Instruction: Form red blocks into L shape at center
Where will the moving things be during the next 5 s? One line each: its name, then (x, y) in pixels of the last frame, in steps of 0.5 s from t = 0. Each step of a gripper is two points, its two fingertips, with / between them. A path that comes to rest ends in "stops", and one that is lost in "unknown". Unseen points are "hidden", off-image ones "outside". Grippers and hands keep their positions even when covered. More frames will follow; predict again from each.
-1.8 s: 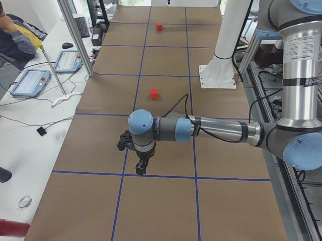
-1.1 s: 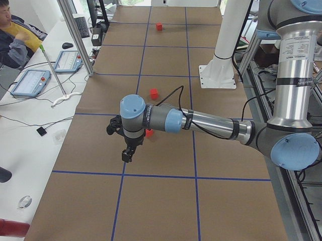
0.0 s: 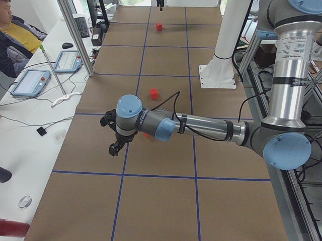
red block: (159, 27) (159, 27) (159, 27) (158, 26) (157, 26) (154, 27) (151, 34) (154, 49) (157, 64) (159, 70) (160, 71)
robot's right gripper: (161, 12)/(158, 8) (160, 20)/(157, 16) (158, 26)/(156, 22) (159, 27)/(157, 23) (158, 28)/(157, 25) (154, 26)/(152, 24) (148, 34)/(148, 32) (149, 50)/(150, 47) (155, 65)/(156, 62) (159, 74)/(160, 70) (160, 75)/(161, 71)

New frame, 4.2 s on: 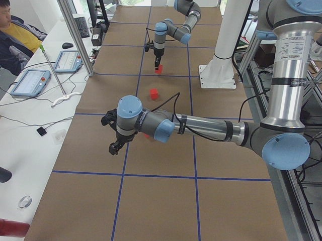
robot's left gripper: (116, 153)/(130, 141) (116, 153)/(130, 141) (117, 154)/(130, 142) (117, 154)/(130, 142) (117, 154)/(130, 142) (114, 144)/(127, 132) (121, 115)/(129, 104) (137, 98)/(140, 87) (148, 96)/(148, 86) (154, 94)/(153, 85) (153, 95)/(153, 87)
robot's right gripper: (157, 70)/(158, 66) (160, 75)/(160, 71) (160, 75)/(161, 71) (160, 75)/(161, 71) (160, 76)/(162, 69) (155, 69)/(157, 62) (145, 47)/(146, 41) (141, 24)/(141, 19) (147, 15)/(145, 10) stops

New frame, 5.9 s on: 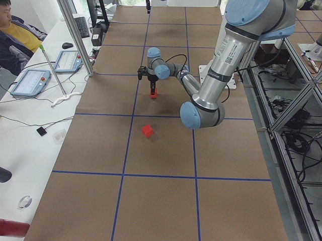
red block: (153, 93) (148, 80) (149, 76) (150, 73) (151, 71) (153, 71) (155, 71) (156, 72) (157, 73) stops
robot's left gripper: (153, 95)/(153, 90) (147, 82)/(148, 77) (143, 71)/(145, 67) (149, 71)/(150, 67) (150, 72)/(152, 68) (151, 72)/(153, 68) (153, 72)/(155, 68) (154, 73)/(156, 69) (155, 74)/(157, 70) stops

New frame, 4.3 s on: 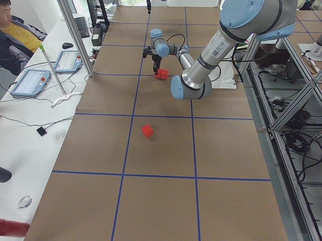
robot's left gripper: (157, 75)/(158, 71) (157, 75)/(159, 71) (158, 75)/(159, 71) (158, 75)/(159, 71) (158, 75)/(159, 71) (158, 75)/(160, 71) (158, 75)/(160, 71) (159, 75)/(161, 71) (158, 74)/(161, 67) (153, 77)/(157, 70) (142, 101)/(149, 93)

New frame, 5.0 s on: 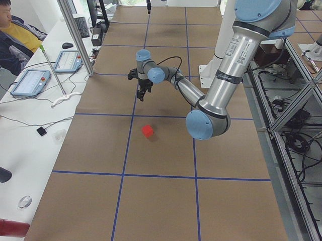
red block: (147, 131) (147, 131) (147, 131) (148, 131) (148, 131) (147, 129) (144, 115) (142, 103) (144, 94) (146, 86) (148, 79)
robot's left gripper: (142, 101)/(149, 93) (136, 121)/(147, 114) (137, 131)/(149, 124) (138, 132)/(149, 124) (141, 133)/(152, 126) (143, 133)/(152, 127) (143, 122)/(150, 118) (137, 103)/(144, 100) (143, 88)/(150, 87) (146, 83)/(153, 83) (143, 78)/(149, 79)
robot's right gripper: (149, 15)/(148, 10) (149, 15)/(148, 10) (149, 15)/(148, 10) (149, 15)/(148, 10) (149, 15)/(148, 10) (149, 15)/(148, 10) (149, 15)/(148, 10) (149, 15)/(148, 10) (152, 12)/(151, 7) (161, 5)/(161, 0) (165, 3)/outside

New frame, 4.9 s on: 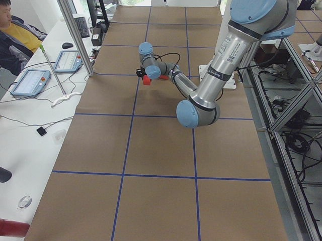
red block: (147, 80) (151, 79) (155, 77) (158, 77) stops
robot's left gripper: (143, 80)/(150, 81) (145, 77)/(152, 78) (153, 77)/(159, 78) (156, 75)/(162, 76) stops

